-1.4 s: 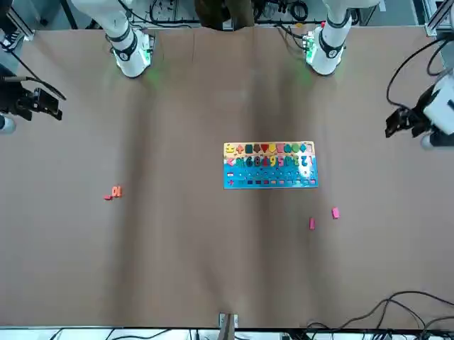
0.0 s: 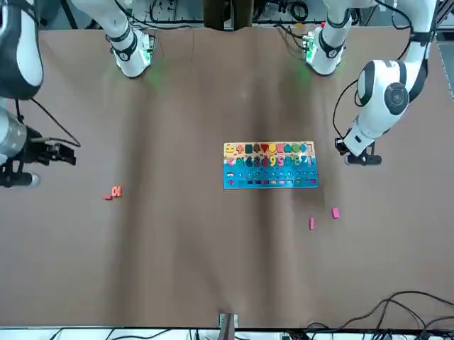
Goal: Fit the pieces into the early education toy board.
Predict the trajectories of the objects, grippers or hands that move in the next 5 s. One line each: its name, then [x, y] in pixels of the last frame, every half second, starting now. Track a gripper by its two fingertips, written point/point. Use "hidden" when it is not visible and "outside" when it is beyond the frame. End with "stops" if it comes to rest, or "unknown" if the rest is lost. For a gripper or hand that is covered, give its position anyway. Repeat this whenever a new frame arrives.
blue and yellow puzzle board: [270, 165] [270, 165] [270, 165] [270, 165] [266, 165] [256, 166] [244, 166] [236, 165] [231, 167] [225, 169] [219, 172]
left gripper: [75, 164]/[75, 159] [90, 178]/[91, 173] [107, 175]/[108, 169] [116, 178]/[117, 172] [119, 182]/[122, 176] [116, 187]/[121, 181] [115, 190]/[121, 185] [114, 192]/[121, 188] stops
right gripper: [338, 149]/[343, 154] [328, 155]/[332, 160] [319, 155]/[323, 161] [316, 156]/[320, 161] [309, 156]/[314, 161] [299, 156]/[303, 161] [286, 155]/[290, 160] [277, 153]/[281, 158] [271, 156]/[275, 161] [265, 161]/[269, 166] [259, 166]/[264, 170]

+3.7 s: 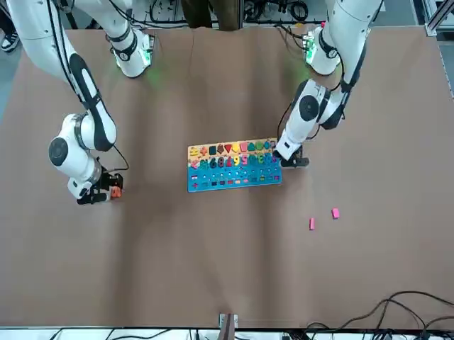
blue and yellow puzzle board: [234, 165] [228, 168] [222, 170] [217, 172] [212, 172] [207, 172] stops
orange number 10 piece: [116, 191] [116, 191] [116, 191] [116, 191] [117, 192] [117, 192] [122, 188] [126, 183] [137, 177] [155, 166] [163, 167]
left gripper: [113, 193]/[121, 188] [113, 193]/[121, 189] [113, 193]/[121, 189] [113, 193]/[121, 190] [114, 193]/[121, 190] [114, 193]/[121, 191] [119, 188]/[126, 186] [124, 184]/[130, 182] [134, 177]/[141, 175] [153, 167]/[160, 164] [161, 168]/[168, 165]
right gripper: [275, 153]/[279, 158] [269, 158]/[273, 163] [263, 163]/[267, 168] [257, 167]/[261, 171] [252, 167]/[257, 172] [248, 167]/[252, 172] [257, 171]/[262, 176] [267, 175]/[272, 180] [281, 183]/[287, 187] [302, 196]/[308, 198] [306, 205]/[313, 208]

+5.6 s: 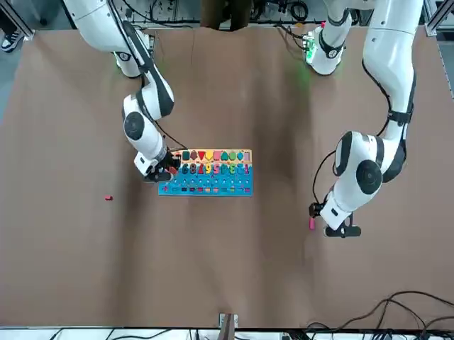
left gripper: [170, 169]/[177, 166] [174, 169]/[181, 166] [173, 169]/[180, 167] [172, 169]/[180, 167] [172, 169]/[179, 167] [172, 169]/[179, 167] [172, 169]/[179, 167] [172, 169]/[179, 167] [171, 169]/[179, 167] [170, 170]/[180, 166] [161, 170]/[169, 167]
right gripper: [311, 216]/[319, 219] [309, 217]/[317, 220] [307, 220]/[316, 222] [305, 220]/[315, 224] [307, 221]/[316, 224] [307, 221]/[315, 224] [308, 221]/[314, 224] [308, 222]/[314, 224] [309, 222]/[314, 224] [309, 222]/[314, 224] [297, 208]/[301, 210]

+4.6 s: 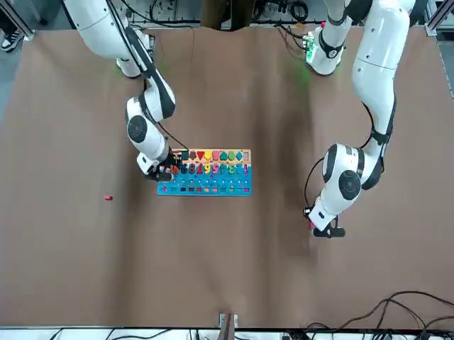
left gripper: [170, 170]/[180, 166] [158, 170]/[167, 168] [146, 171]/[153, 169] [134, 172]/[140, 172] [121, 181]/[127, 180] [108, 190]/[114, 188] [101, 197]/[107, 195] [102, 199]/[109, 198] [104, 201]/[110, 200] stops
right gripper: [309, 222]/[314, 224] [294, 205]/[298, 207] [279, 188]/[283, 190] [265, 173]/[269, 176] [255, 165]/[259, 168] [246, 158]/[250, 160] [240, 156]/[244, 158] [240, 163]/[245, 165] [241, 165]/[245, 167] stops

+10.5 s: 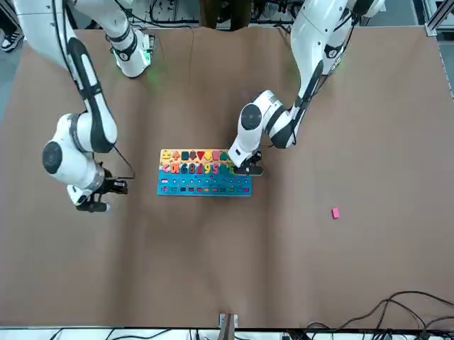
left gripper: [121, 194]/[126, 193] [142, 186]/[147, 184] [150, 186]/[155, 185] [155, 186]/[160, 185] [160, 186]/[165, 184] [161, 184]/[166, 182] stops

